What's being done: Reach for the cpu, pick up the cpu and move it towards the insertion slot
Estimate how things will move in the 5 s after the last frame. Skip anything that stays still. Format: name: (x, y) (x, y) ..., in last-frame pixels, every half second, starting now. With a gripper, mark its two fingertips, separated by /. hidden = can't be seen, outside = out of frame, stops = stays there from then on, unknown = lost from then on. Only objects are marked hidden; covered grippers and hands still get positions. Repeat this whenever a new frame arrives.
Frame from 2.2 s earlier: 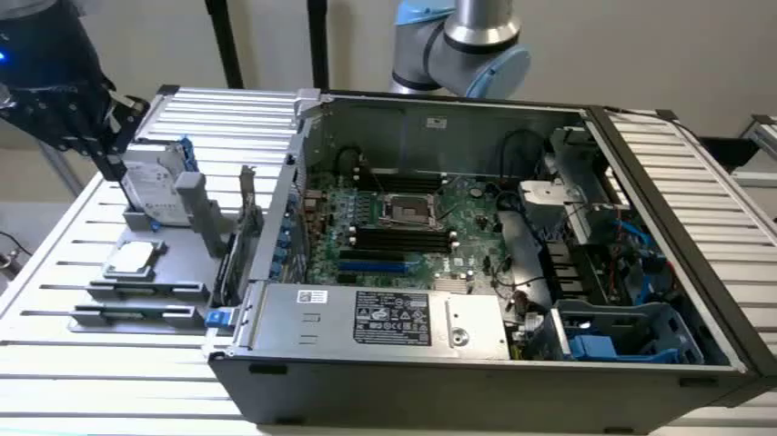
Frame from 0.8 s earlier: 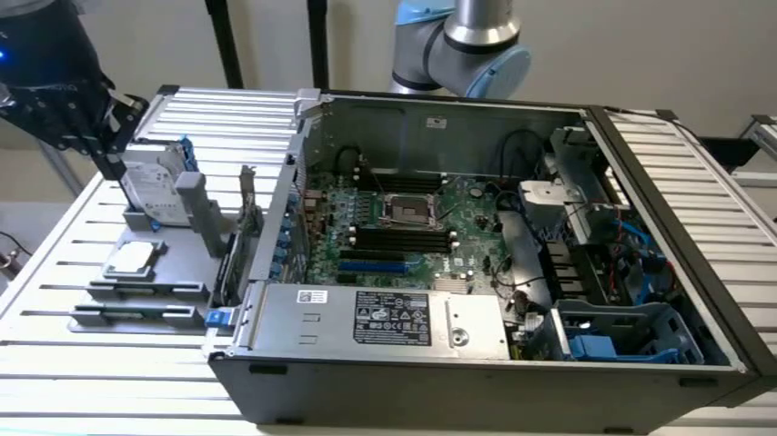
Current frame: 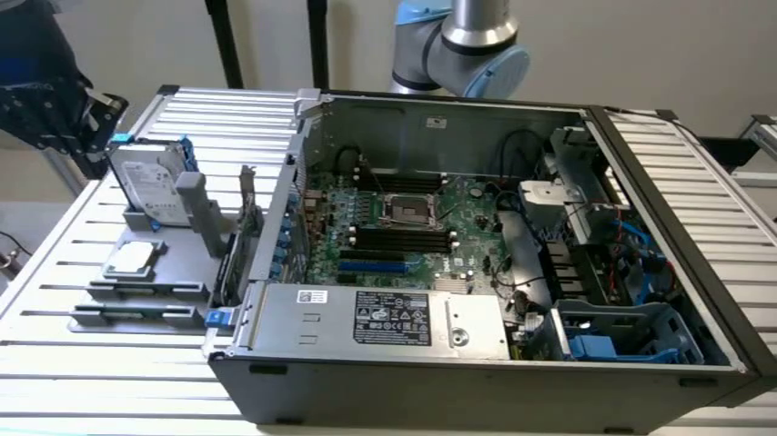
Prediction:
gripper: (101, 172)/(100, 172) (81, 171)/(81, 171) (78, 171)/(74, 171) (88, 171)/(63, 170) (96, 170)/(53, 169) (103, 170)/(45, 168) (106, 176)/(50, 174) (110, 182)/(54, 181) (113, 188)/(58, 187) (117, 194)/(62, 193) (120, 200)/(66, 198)

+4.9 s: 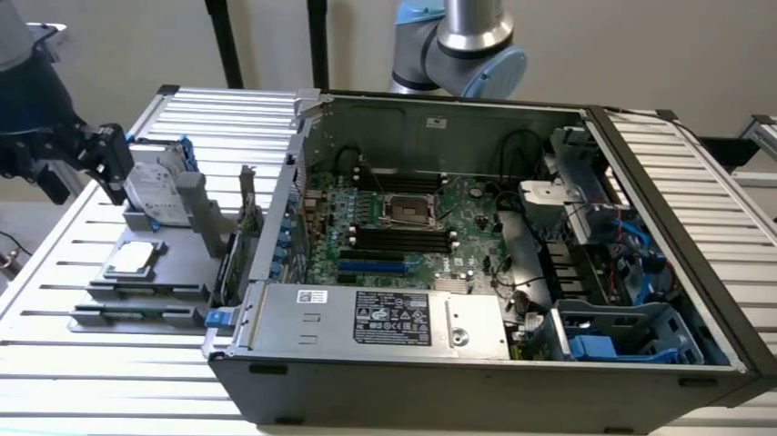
gripper: (119, 199)/(66, 197) (122, 204)/(70, 203) (125, 210)/(73, 208) (128, 215)/(77, 214) (131, 220)/(81, 219) (134, 225)/(84, 224) (139, 230)/(90, 229) (143, 235)/(95, 234) (146, 239)/(98, 239) (149, 244)/(102, 243) (151, 249)/(105, 248)

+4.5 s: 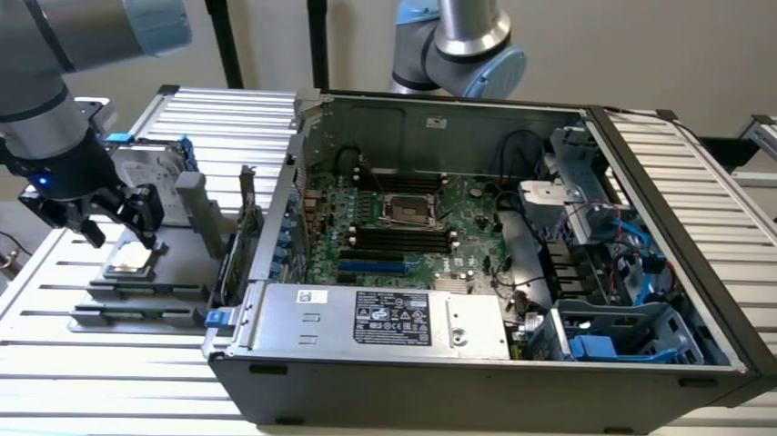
gripper: (149, 244)/(102, 243) (151, 249)/(105, 248) (152, 253)/(106, 251) (152, 256)/(107, 254) (152, 256)/(107, 254) (154, 257)/(109, 255) (155, 257)/(110, 255) (155, 258)/(111, 256) (156, 258)/(111, 256) (154, 258)/(113, 256) (151, 259)/(118, 258)

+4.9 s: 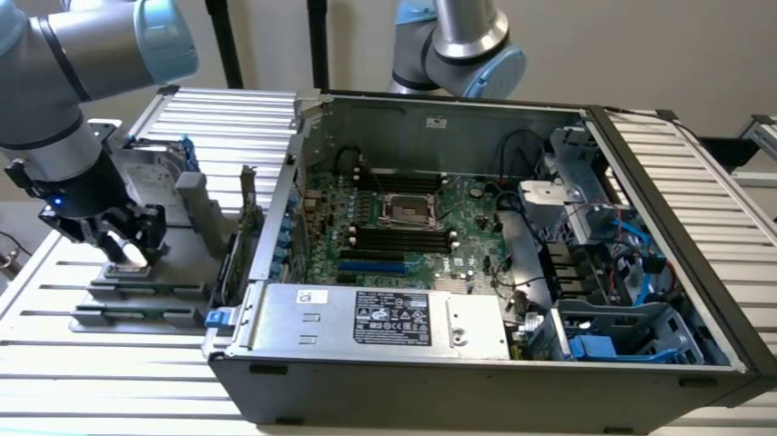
silver square CPU chip: (132, 258) (132, 256) (132, 254) (131, 252) (127, 244) (119, 233) (112, 221) (107, 208) (102, 195) (98, 181) (95, 166)
gripper: (151, 259)/(118, 258) (151, 259)/(118, 258) (151, 259)/(118, 258) (148, 255)/(115, 253) (142, 245)/(109, 243) (136, 234)/(101, 232) (130, 222)/(94, 220) (125, 209)/(88, 207) (122, 195)/(83, 193) (119, 179)/(78, 179) (117, 163)/(74, 162)

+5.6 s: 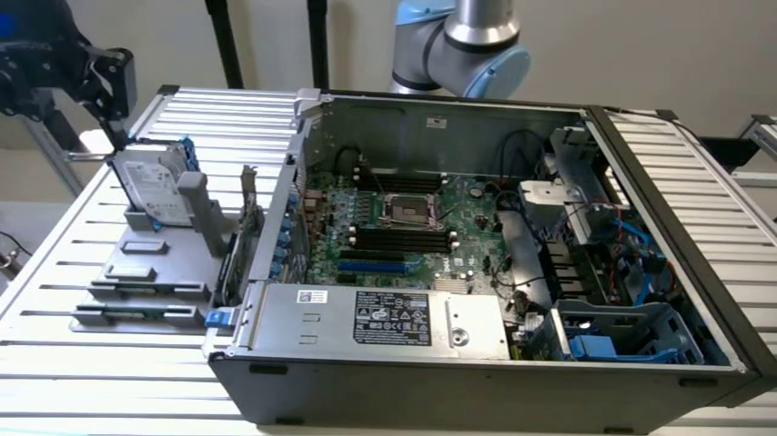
silver square CPU chip: (96, 145) (107, 128) (120, 112) (138, 103) (158, 97) (179, 96) (202, 95) (226, 95) (250, 95) (274, 96) (299, 96)
gripper: (121, 142)/(76, 142) (133, 125)/(87, 124) (148, 109)/(100, 108) (165, 98)/(116, 96) (186, 94)/(136, 91) (207, 92)/(158, 89) (230, 91)/(181, 87) (253, 91)/(204, 88) (276, 92)/(227, 89) (299, 93)/(251, 89) (322, 94)/(275, 90)

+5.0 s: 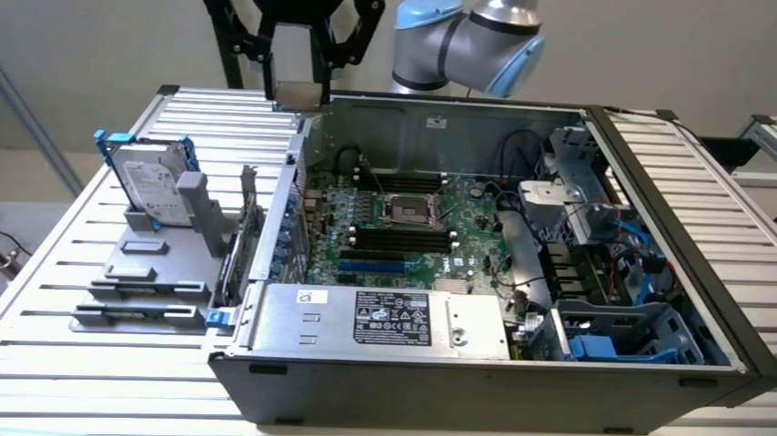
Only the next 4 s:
silver square CPU chip: (299, 96) (323, 96) (344, 95) (361, 94) (374, 93) (388, 94) (407, 98) (418, 103) (424, 110)
gripper: (322, 94)/(275, 90) (346, 94)/(299, 90) (368, 94)/(323, 90) (382, 94)/(339, 90) (394, 94)/(353, 90) (406, 94)/(367, 91) (423, 98)/(386, 95) (440, 105)/(404, 102) (441, 112)/(406, 108)

